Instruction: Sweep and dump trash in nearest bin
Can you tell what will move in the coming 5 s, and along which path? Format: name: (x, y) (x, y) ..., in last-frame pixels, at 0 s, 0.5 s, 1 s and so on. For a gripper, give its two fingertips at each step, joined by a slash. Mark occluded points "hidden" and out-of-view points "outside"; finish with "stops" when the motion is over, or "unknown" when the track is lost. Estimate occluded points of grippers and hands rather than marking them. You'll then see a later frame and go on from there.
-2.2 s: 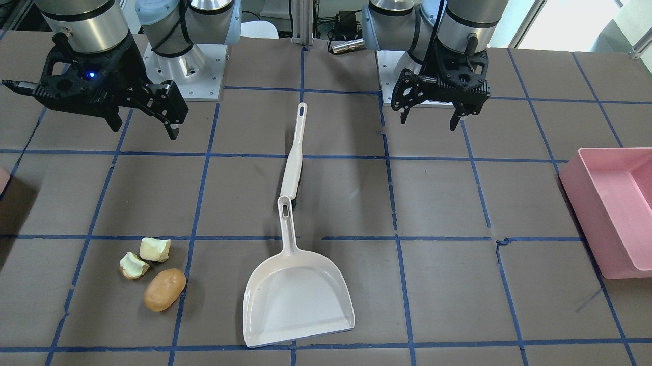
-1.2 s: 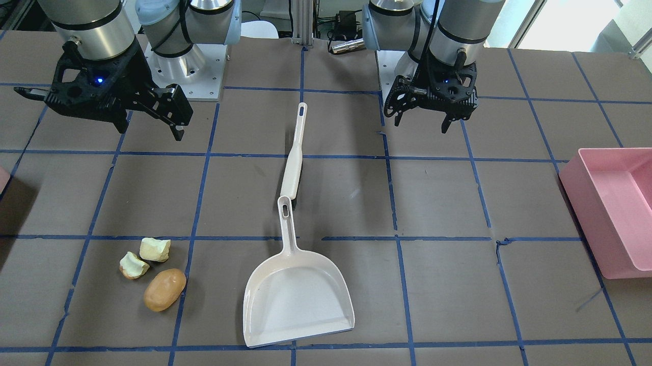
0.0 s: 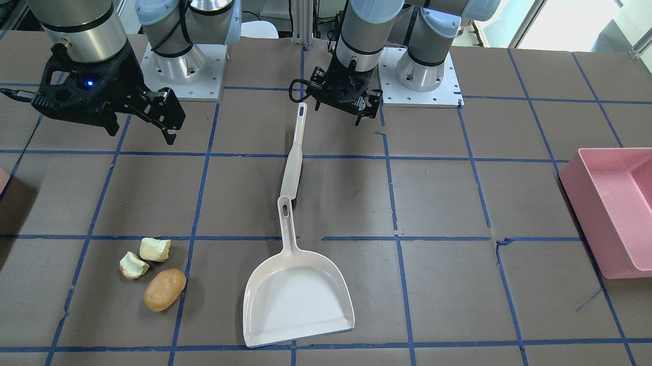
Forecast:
white hand brush: (293, 160) (293, 160) (293, 160) (293, 160) (293, 160) (294, 160) (294, 160) (295, 158) (296, 150) (305, 142) (320, 133)
robot's left gripper: (355, 124)/(319, 111) (325, 134)/(292, 123) (315, 142)/(281, 137) (313, 141)/(279, 138) (312, 142)/(279, 139) (309, 140)/(280, 136) (306, 140)/(286, 137) (304, 142)/(297, 141) (303, 137)/(296, 136) (312, 110)/(305, 109) (327, 105)/(319, 105)
robot's right gripper: (171, 142)/(119, 133) (173, 132)/(122, 122) (175, 128)/(123, 121) (179, 129)/(126, 127) (184, 130)/(132, 128) (187, 130)/(135, 129) (186, 130)/(134, 129) (186, 131)/(134, 129) (199, 138)/(149, 140) (239, 169)/(192, 176) (280, 200)/(238, 209)

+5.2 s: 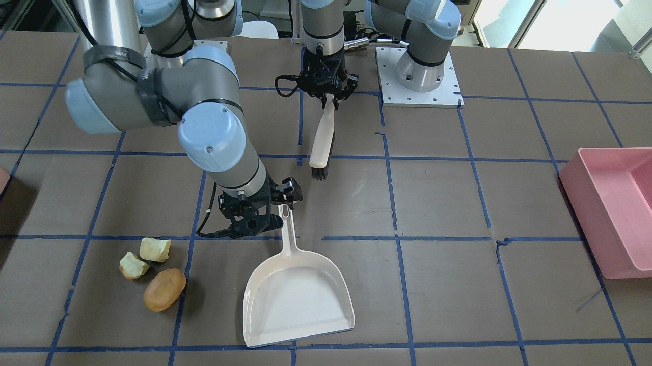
white hand brush: (325, 130) (331, 135) (337, 140) (343, 143) (349, 143) (349, 143) (349, 142) (346, 142) (332, 153) (306, 180) (281, 207)
white dustpan: (296, 289) (296, 289) (296, 289) (296, 289) (296, 289) (294, 289) (291, 290) (261, 290) (200, 286) (134, 275) (69, 264)
robot's left gripper: (334, 110)/(327, 109) (351, 118)/(343, 118) (352, 120)/(345, 119) (352, 120)/(345, 120) (361, 120)/(354, 119) (372, 120)/(365, 120) (376, 120)/(369, 120) (357, 118)/(350, 117) (354, 123)/(346, 123) (330, 144)/(323, 143) (296, 176)/(288, 175)
robot's right gripper: (291, 206)/(251, 215) (308, 216)/(272, 226) (305, 216)/(271, 225) (304, 215)/(269, 223) (304, 214)/(271, 221) (298, 217)/(276, 222) (293, 220)/(280, 223) (260, 215)/(245, 218) (167, 212)/(152, 220) (58, 208)/(43, 221) outside

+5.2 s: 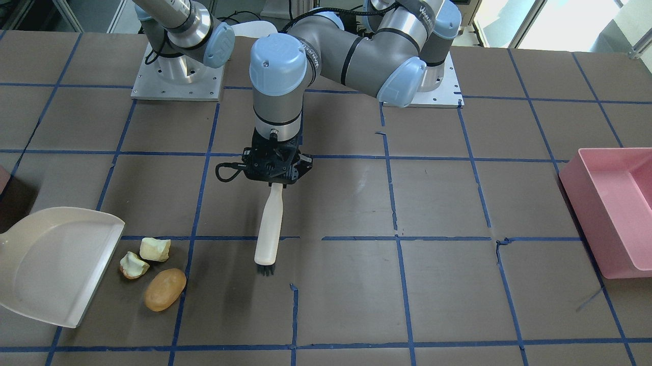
white hand brush: (272, 217) (229, 245) (201, 265) (198, 268) (196, 271) (189, 269) (175, 255) (161, 242) (143, 240) (124, 244) (124, 241)
white dustpan: (47, 260) (52, 249) (58, 244) (63, 250) (68, 256) (72, 259) (74, 259) (77, 259) (80, 260) stops
brown potato-like lump: (165, 290) (165, 290) (165, 290) (165, 290) (164, 290) (158, 290) (142, 291) (127, 292) (116, 293) (107, 294) (97, 296)
pale bread chunk: (155, 249) (155, 249) (155, 249) (155, 249) (155, 249) (153, 249) (148, 247) (143, 246) (138, 246) (132, 247) (123, 248)
pale bread chunk with crust: (133, 266) (133, 266) (133, 266) (133, 266) (133, 266) (133, 266) (132, 264) (131, 262) (129, 264) (126, 267) (120, 271)
robot's left gripper: (281, 187)/(273, 186) (233, 214)/(224, 213) (213, 236)/(204, 235) (206, 245)/(198, 244) (209, 249)/(201, 247) (214, 251)/(206, 249) (204, 240)/(196, 239) (183, 218)/(176, 216) (169, 215)/(161, 213) (151, 216)/(143, 214) (130, 211)/(122, 208)
robot's right gripper: outside outside outside outside outside outside outside outside (2, 240)/outside (7, 240)/(1, 255) (9, 240)/(3, 255)

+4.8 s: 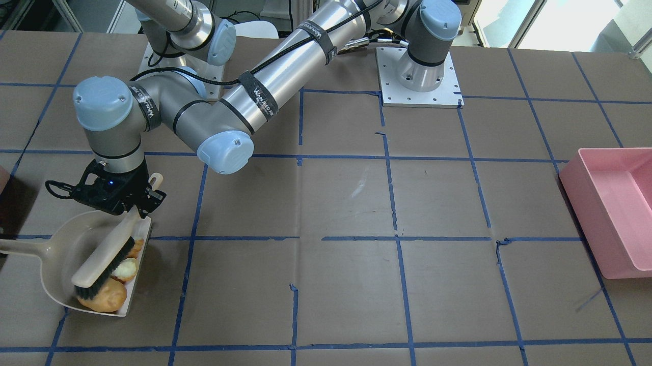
white hand brush: (114, 246) (135, 236) (155, 227) (188, 212) (252, 185) (282, 168) (295, 157) (301, 150) stops
white dustpan: (86, 260) (79, 263) (72, 266) (56, 257) (14, 216) hidden hidden hidden hidden hidden hidden
brown potato-like lump: (103, 295) (90, 298) (77, 302) (68, 304) hidden hidden hidden hidden hidden hidden hidden
pale bread chunk: (128, 247) (118, 249) (107, 250) (99, 251) hidden hidden hidden hidden hidden hidden hidden
pale bread chunk with crust: (124, 269) (115, 272) (106, 275) (99, 278) hidden hidden hidden hidden hidden hidden hidden
robot's left gripper: (142, 218)/(133, 215) (123, 194)/(115, 190) (156, 182)/(148, 179) (216, 187)/(208, 185) (273, 157)/(265, 156) (287, 132)/(279, 132) (299, 124)/(292, 125) (302, 119)/(295, 120) (302, 118)/(295, 118) (301, 124)/(295, 124) (300, 127)/(293, 127)
robot's right gripper: (7, 240)/(2, 255) (10, 240)/(5, 255) (7, 239)/(0, 254) outside outside outside outside outside outside outside outside

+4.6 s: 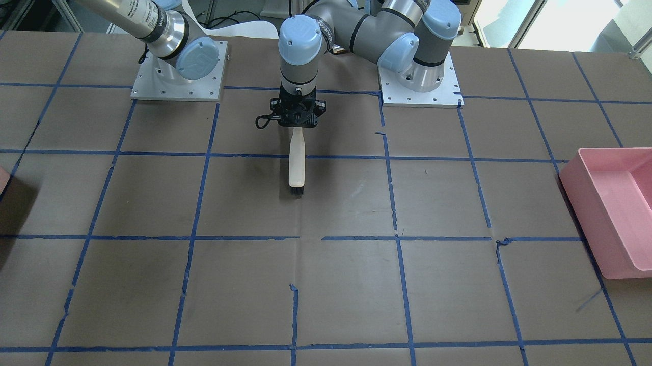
white dustpan: hidden hidden hidden hidden hidden hidden hidden (22, 259) (66, 291) (127, 305) (174, 305)
robot's left gripper: (301, 126)/(294, 126) (300, 127)/(293, 127) (300, 127)/(293, 127) (300, 127)/(293, 127) (300, 127)/(293, 127) (300, 127)/(294, 127) (301, 128)/(294, 128) (301, 128)/(294, 128) (308, 127)/(286, 126) (312, 126)/(279, 125) (310, 125)/(276, 122)
robot's right gripper: outside outside outside outside outside outside outside outside (37, 208)/(19, 215) (123, 221)/(105, 225) (180, 226)/(164, 229)

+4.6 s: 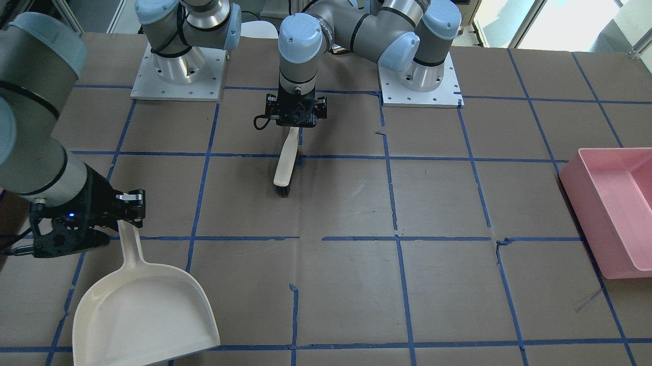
white dustpan: (143, 307) (184, 305) (225, 302) (261, 295) (284, 289) (295, 288) stops
robot's left gripper: (311, 126)/(278, 124) (311, 125)/(276, 121) (335, 136)/(298, 127) (389, 154)/(349, 144) (409, 148)/(368, 139) (411, 144)/(370, 135) (425, 140)/(383, 133) (439, 140)/(394, 135) (443, 138)/(397, 133) (445, 133)/(398, 128) (447, 125)/(401, 120)
robot's right gripper: (140, 223)/(123, 226) (189, 227)/(172, 229) (217, 225)/(201, 227) (264, 214)/(249, 217) (286, 213)/(271, 215) (299, 216)/(285, 218) (300, 218)/(286, 219) (298, 219)/(285, 220) (301, 220)/(274, 222) (250, 206)/(205, 206) (190, 139)/(139, 137)

